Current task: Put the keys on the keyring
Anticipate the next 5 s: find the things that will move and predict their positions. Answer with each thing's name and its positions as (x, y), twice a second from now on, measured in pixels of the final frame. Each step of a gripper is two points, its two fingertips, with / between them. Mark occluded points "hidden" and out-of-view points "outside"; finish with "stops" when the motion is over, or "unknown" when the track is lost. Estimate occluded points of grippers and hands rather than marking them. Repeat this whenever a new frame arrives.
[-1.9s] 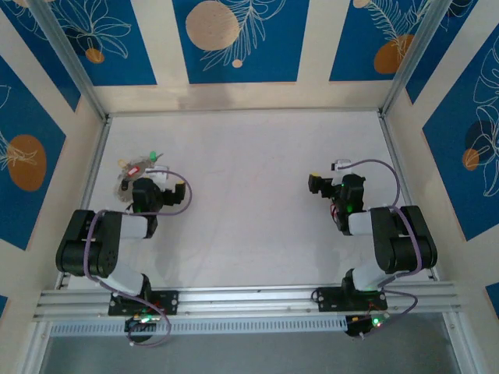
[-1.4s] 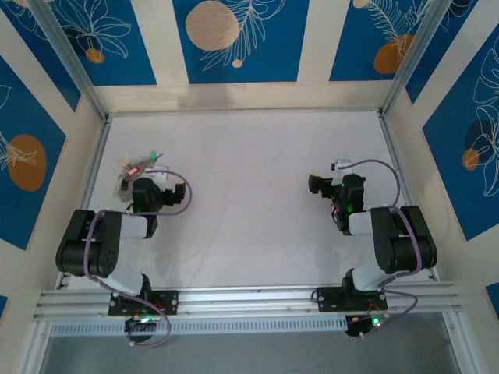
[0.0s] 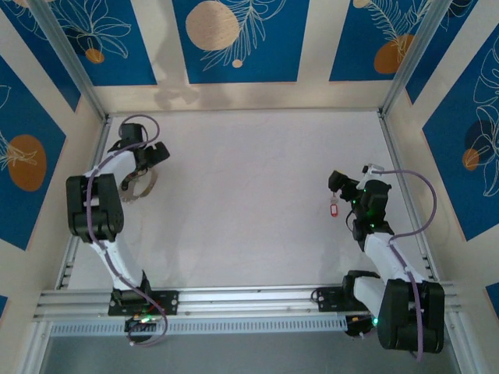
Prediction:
metal keyring with tagged keys: (136, 179) (136, 179) (190, 196) (243, 213) (252, 219) (254, 221) (253, 221) (239, 228) (239, 228) (243, 224) (244, 222)
robot's left gripper: (141, 166)/(163, 154) (157, 174)/(177, 162) (192, 183)/(212, 173) (263, 219)/(285, 219) (200, 170)/(225, 172) (183, 195)/(209, 191) (194, 202)/(217, 195) (195, 208)/(218, 200) (213, 234)/(234, 226) (220, 216)/(241, 207) (224, 198)/(245, 191)
robot's right gripper: (338, 172)/(363, 180) (340, 172)/(364, 182) (343, 172)/(367, 182) (337, 174)/(360, 183) (295, 172)/(308, 172) (268, 201)/(276, 202) (265, 214)/(276, 215) (244, 233)/(256, 234) (260, 224)/(272, 228) (239, 249)/(250, 251) (259, 227)/(270, 229)

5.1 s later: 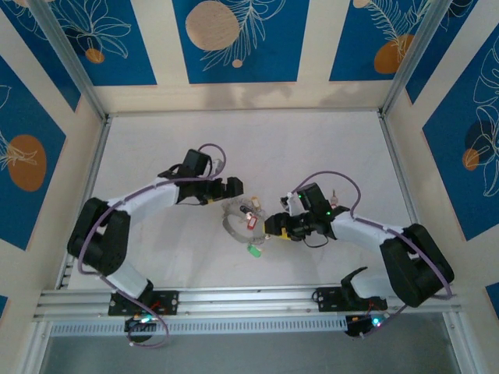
metal keyring with tagged keys: (244, 221) (244, 220) (243, 216) (243, 212) (241, 212) stops
robot's left gripper: (220, 198)/(242, 192) (224, 221)/(245, 215) (226, 200)/(246, 194) (219, 196)/(239, 190) (225, 196)/(245, 190) (213, 185)/(234, 177) (179, 183)/(204, 178) (177, 187)/(203, 184) stops
robot's right gripper: (263, 230)/(275, 234) (249, 236)/(261, 239) (237, 242)/(248, 242) (255, 223)/(268, 224) (233, 238)/(244, 236) (248, 227)/(256, 226) (244, 234)/(250, 231) (248, 231)/(255, 227) (251, 226)/(257, 222) (254, 224)/(260, 220) (254, 220)/(259, 217)

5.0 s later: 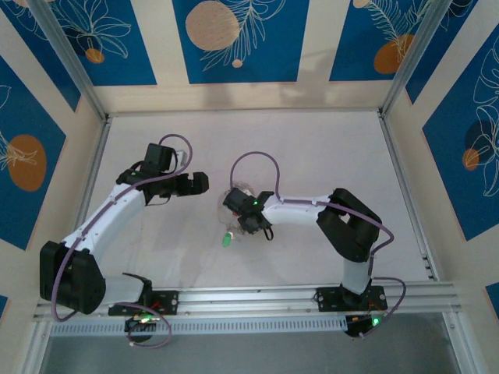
metal keyring with tagged keys: (238, 210) (237, 210) (237, 209) (237, 209) (237, 209) (236, 209) (235, 209) (234, 208) (231, 208) (228, 214) (229, 221)
robot's left gripper: (179, 188)/(204, 184) (179, 188)/(205, 185) (179, 189)/(205, 186) (179, 189)/(204, 186) (179, 189)/(205, 186) (180, 189)/(205, 186) (180, 189)/(205, 186) (183, 188)/(208, 185) (188, 174)/(210, 177) (203, 178)/(217, 198) (222, 201)/(224, 212)
robot's right gripper: (254, 220)/(259, 217) (252, 218)/(257, 215) (257, 218)/(263, 216) (250, 224)/(257, 224) (249, 222)/(255, 222) (249, 223)/(253, 223) (248, 224)/(251, 224) (248, 224)/(248, 224) (242, 213)/(243, 213) (237, 205)/(237, 205) (238, 209)/(238, 209)

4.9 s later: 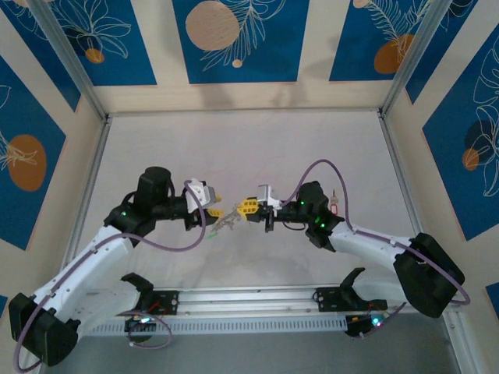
metal keyring with tagged keys: (228, 221) (231, 224) (232, 227) (232, 228) (232, 229) (233, 228) (238, 229) stops
robot's left gripper: (221, 200)/(223, 212) (229, 208)/(230, 218) (233, 212)/(233, 221) (234, 217)/(234, 222) (234, 217)/(234, 223) (235, 223)/(235, 223) (235, 217)/(235, 217) stops
robot's right gripper: (238, 208)/(238, 207) (238, 215)/(238, 215) (237, 218)/(237, 217) (236, 221)/(236, 220) (236, 220)/(236, 220) (237, 221)/(237, 220) (247, 230)/(248, 217) (245, 232)/(247, 217) (242, 230)/(243, 216) (241, 233)/(241, 223) (247, 215)/(249, 208)

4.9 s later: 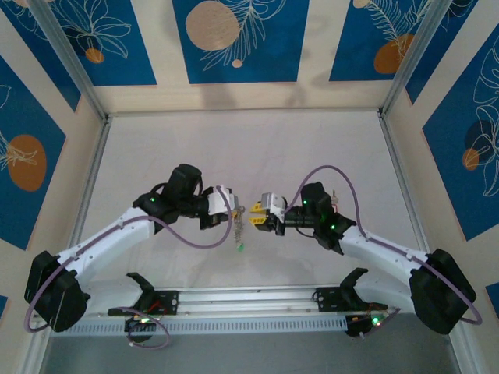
robot's right gripper: (249, 219)/(250, 212) (242, 216)/(243, 206) (242, 222)/(243, 212) (237, 219)/(238, 215) (242, 219)/(242, 219) (242, 217)/(242, 217) (242, 217)/(242, 216) (239, 219)/(240, 211) (236, 219)/(237, 210) (233, 219)/(234, 211) (233, 219)/(233, 218)

